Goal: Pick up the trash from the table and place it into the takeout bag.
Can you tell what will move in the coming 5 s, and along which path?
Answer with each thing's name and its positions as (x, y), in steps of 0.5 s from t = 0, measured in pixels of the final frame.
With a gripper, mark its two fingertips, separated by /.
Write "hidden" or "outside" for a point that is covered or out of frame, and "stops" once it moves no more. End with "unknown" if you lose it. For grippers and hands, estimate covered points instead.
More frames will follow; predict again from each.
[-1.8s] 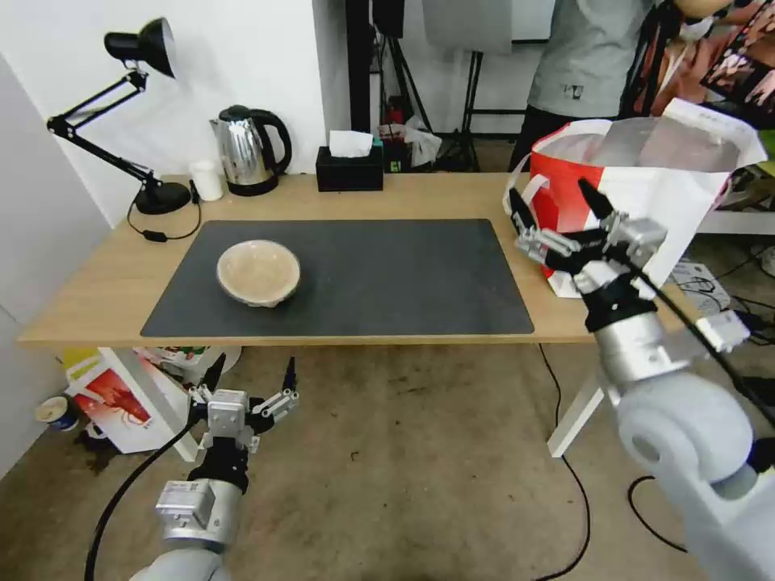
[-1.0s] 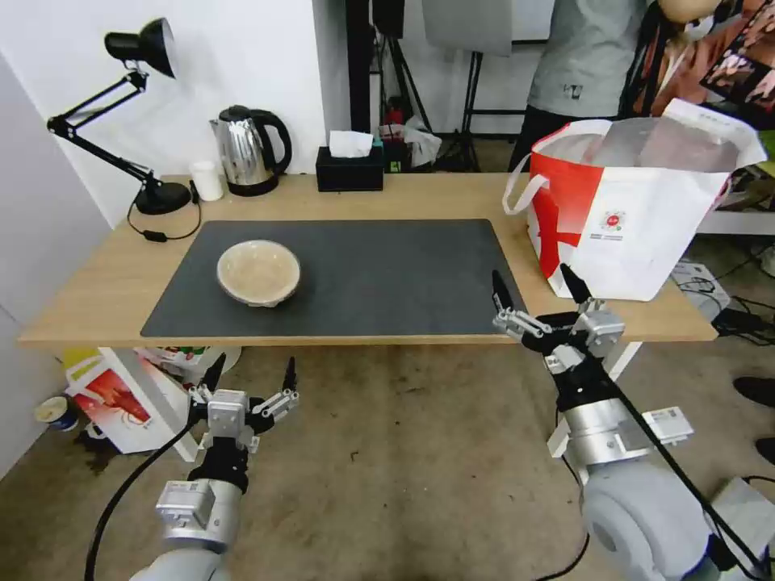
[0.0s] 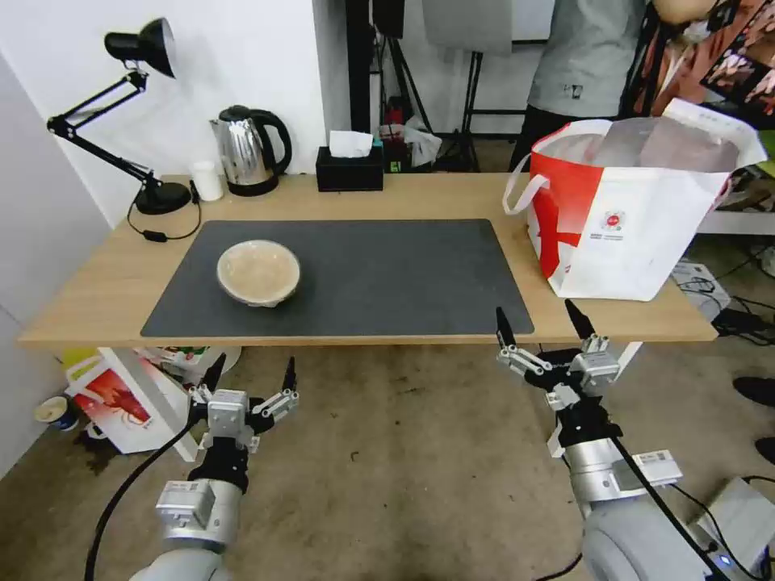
robot's right gripper: (566, 300)/(500, 308) (566, 312)/(501, 318) (569, 327)/(505, 332) (574, 329)/(510, 334) (579, 340)/(515, 342) (588, 346)/(523, 345) (588, 352)/(523, 352) (584, 346)/(519, 348) (582, 337)/(516, 341) stops

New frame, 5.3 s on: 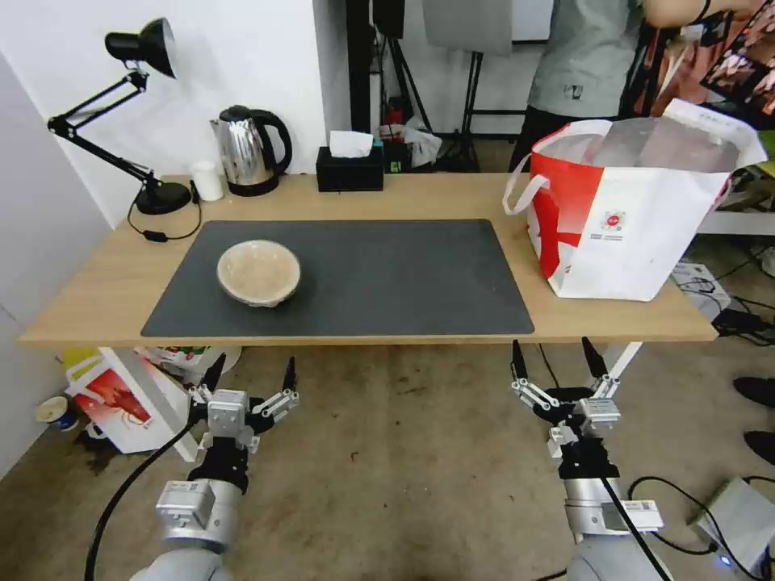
robot's left gripper: (226, 357)/(292, 360) (226, 357)/(292, 360) (226, 357)/(292, 360) (227, 358)/(292, 361) (214, 378)/(270, 382) (186, 399)/(239, 401) (153, 405)/(210, 406) (150, 378)/(213, 387) (157, 353)/(224, 365) (141, 299)/(213, 316) (139, 248)/(216, 274)

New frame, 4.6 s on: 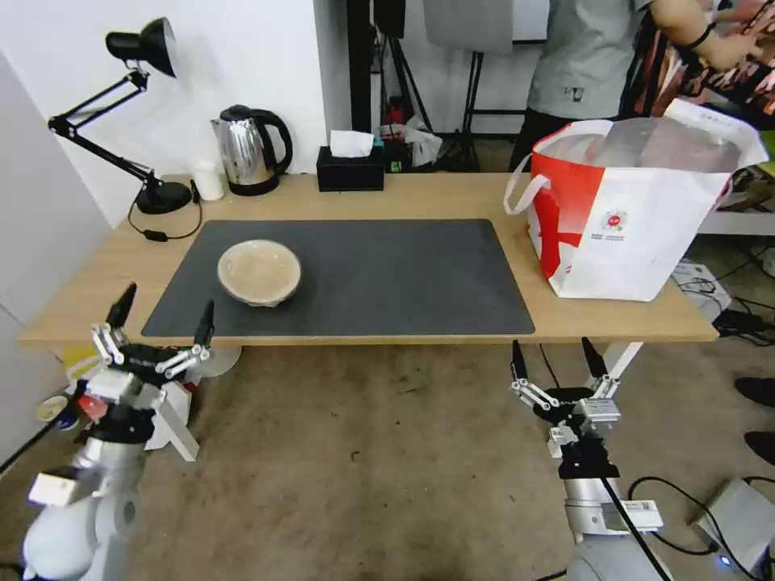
robot's left gripper: (138, 289)/(211, 306) (136, 239)/(214, 268) (150, 223)/(222, 259) (180, 234)/(237, 276) (199, 240)/(250, 283) (193, 239)/(238, 287) (204, 249)/(239, 298) (203, 254)/(230, 304) (214, 257)/(237, 306) (222, 252)/(241, 301) (238, 253)/(252, 301)

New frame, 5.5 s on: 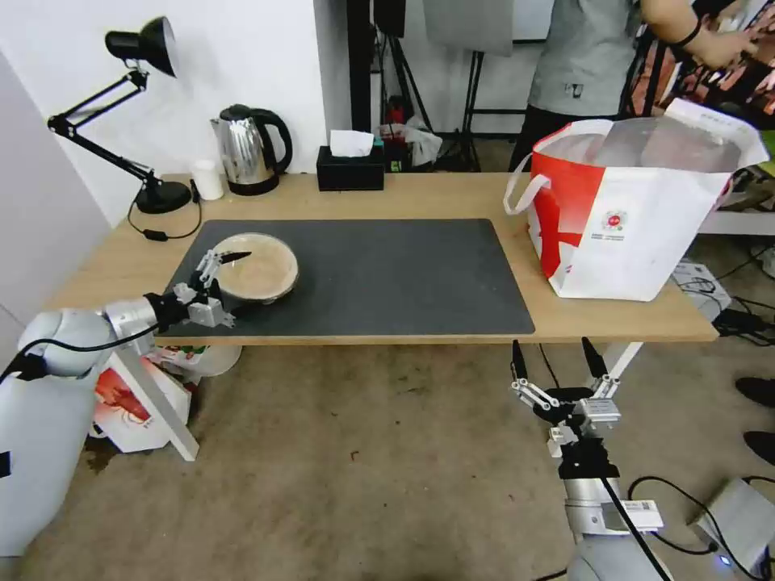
robot's left gripper: (248, 254)/(259, 302) (260, 263)/(265, 297) (251, 266)/(252, 276) (245, 268)/(245, 269) (239, 267)/(240, 279) (234, 255)/(239, 299) (237, 253)/(242, 302) (249, 247)/(253, 295) (260, 256)/(261, 279) (258, 272)/(258, 273) (259, 277)/(259, 277)

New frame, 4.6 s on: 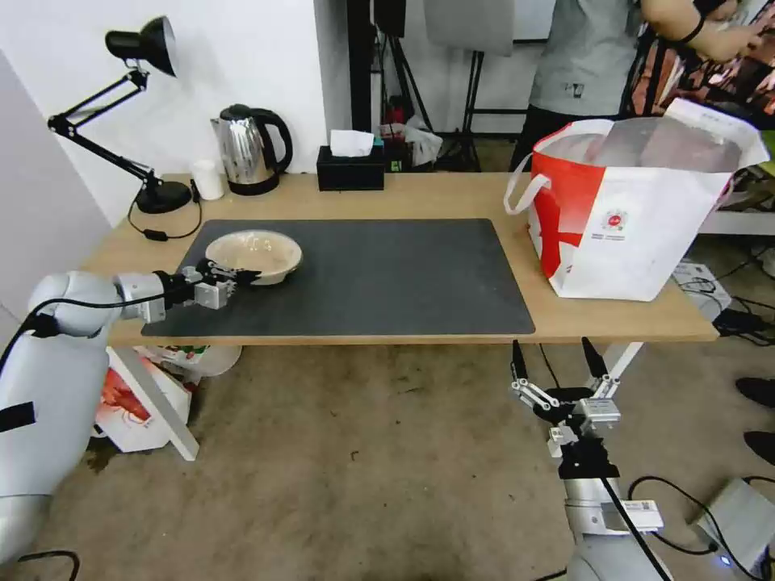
beige paper bowl: (254, 257) (256, 258) (254, 220) (282, 184) (333, 157) (389, 126) (432, 120) (474, 106) (516, 92) (554, 98) (591, 104)
robot's left gripper: (258, 274)/(258, 274) (260, 277)/(260, 277) (259, 238)/(259, 238) (284, 206)/(285, 206) (333, 180)/(333, 180) (386, 150)/(386, 150) (423, 143)/(423, 143) (463, 121)/(463, 121) (512, 114)/(512, 114) (584, 95)/(584, 95) (603, 102)/(603, 103)

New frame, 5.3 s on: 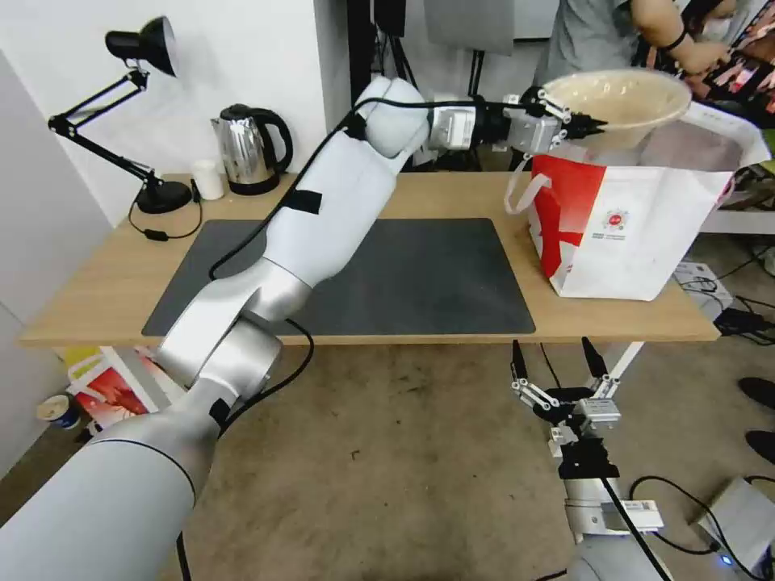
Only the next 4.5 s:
beige paper bowl: (614, 108) (600, 124) (593, 123) (595, 113) (602, 109) (610, 104) (608, 100) (585, 108) (569, 123) (596, 115)
robot's left gripper: (602, 127)/(602, 127) (589, 146)/(589, 147) (581, 139)/(581, 139) (584, 131)/(584, 131) (568, 156)/(568, 157) (579, 139)/(579, 139) (619, 95)/(619, 95) (571, 118)/(571, 118) (555, 142)/(555, 142) (590, 129)/(590, 129)

